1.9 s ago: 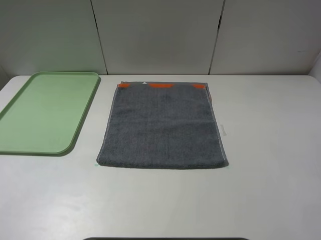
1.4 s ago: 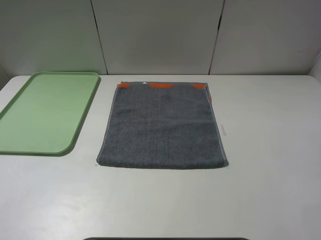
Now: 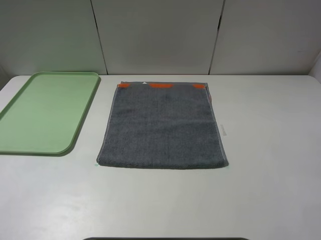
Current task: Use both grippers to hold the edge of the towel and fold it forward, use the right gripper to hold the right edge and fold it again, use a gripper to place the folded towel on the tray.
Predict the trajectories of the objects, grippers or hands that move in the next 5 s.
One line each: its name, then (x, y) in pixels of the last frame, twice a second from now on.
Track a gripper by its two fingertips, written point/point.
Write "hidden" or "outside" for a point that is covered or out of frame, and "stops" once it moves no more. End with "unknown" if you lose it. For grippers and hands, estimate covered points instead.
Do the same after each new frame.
left gripper: outside outside (9, 176)/(0, 136) (21, 176)/(2, 135) (39, 162)/(11, 121) (45, 157)/(19, 116) (60, 160)/(40, 121) (84, 157)/(73, 119) (93, 157)/(89, 120) (101, 167)/(99, 131) (105, 174)/(104, 138)
right gripper: outside outside (304, 156)/(320, 118) (294, 149)/(320, 110) (279, 145)/(313, 103) (274, 148)/(285, 104) (269, 142)/(278, 97) (257, 149)/(263, 107) (234, 163)/(236, 125) (231, 168)/(233, 131) (229, 168)/(232, 133)

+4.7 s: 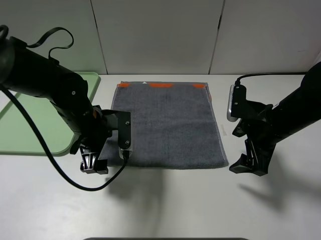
left gripper: (104, 171)/(102, 136) (105, 175)/(104, 140) (105, 177)/(105, 142) (105, 177)/(105, 142) (105, 176)/(105, 143) (106, 176)/(106, 145) (106, 175)/(106, 147) (107, 167)/(107, 152) (108, 160)/(108, 156) stops
right gripper: (229, 169)/(232, 134) (229, 168)/(232, 133) (225, 169)/(228, 135) (218, 172)/(222, 138) (216, 173)/(220, 141) (214, 173)/(219, 143) (213, 173)/(218, 145) (213, 168)/(217, 149) (214, 161)/(216, 152) (214, 156)/(217, 149) (215, 151)/(217, 146)

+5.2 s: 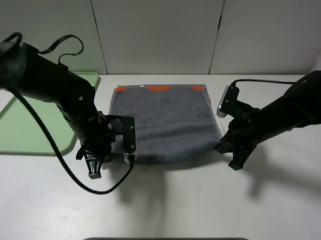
gray towel with orange pattern: (162, 125) (164, 124) (166, 122) (168, 127) (171, 132) (172, 136) (169, 139) (167, 142) (165, 144) (168, 143) (171, 137)
left gripper: (108, 158)/(108, 154) (109, 147)/(109, 143) (105, 138)/(105, 134) (103, 139)/(103, 134) (99, 139)/(99, 134) (94, 139)/(94, 133) (94, 133)/(94, 127) (98, 129)/(98, 124) (105, 122)/(105, 118) (116, 121)/(116, 118) (116, 115)/(116, 109)
right gripper: (215, 149)/(218, 145) (219, 143)/(221, 139) (227, 137)/(230, 132) (237, 132)/(242, 126) (247, 132)/(252, 124) (253, 133)/(260, 124) (247, 136)/(252, 130) (238, 137)/(242, 132) (231, 136)/(234, 132) (232, 125)/(234, 122) (232, 118)/(235, 115)

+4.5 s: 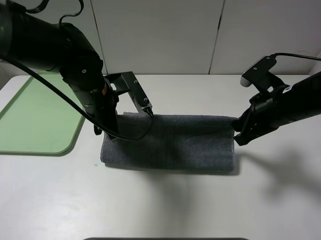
gray towel with orange pattern: (169, 143) (171, 137) (175, 138) (176, 141) stops
left gripper: (116, 121)/(116, 118) (115, 116)/(115, 109) (111, 123)/(111, 109) (107, 127)/(114, 114) (105, 128)/(116, 116) (104, 128)/(117, 117) (101, 130)/(114, 118) stops
right gripper: (232, 125)/(234, 121) (232, 118)/(235, 115) (234, 118)/(236, 115) (235, 125)/(229, 119) (236, 128)/(225, 121) (236, 128)/(225, 121) (236, 128)/(225, 121) (244, 118)/(236, 110) (252, 107)/(248, 98) (285, 120)/(282, 109) (313, 139)/(309, 127)

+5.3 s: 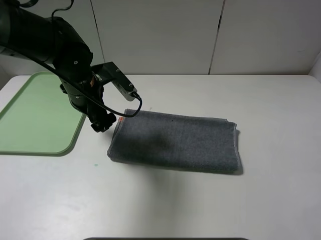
gray towel with orange pattern: (176, 143) (176, 143) (176, 143) (176, 143) (176, 143) (176, 143) (176, 143) (176, 143) (174, 141) (172, 141) (164, 142)
left gripper: (101, 130)/(114, 119) (100, 131)/(113, 120) (99, 131)/(112, 120) (101, 130)/(115, 119) (100, 126)/(126, 125) (100, 124)/(136, 132) (102, 130)/(135, 137) (107, 132)/(135, 137) (116, 131)/(133, 134) (123, 131)/(131, 133) (118, 132)/(123, 133)

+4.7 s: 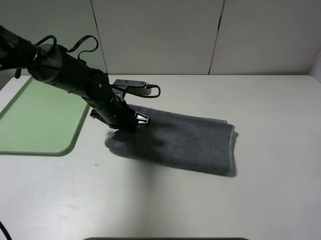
gray towel with orange pattern: (172, 140) (159, 142) (139, 133) (119, 125) (115, 123) (114, 123) (116, 124) (122, 127) (126, 129) (134, 133) (137, 134)
left gripper: (125, 131)/(130, 132) (114, 132)/(119, 133) (99, 115)/(104, 116) (84, 97)/(88, 98) (87, 93)/(91, 94) (94, 93)/(98, 94) (104, 94)/(109, 95) (119, 103)/(123, 104) (127, 107)/(131, 108) (117, 98)/(143, 111) (111, 93)/(149, 112)

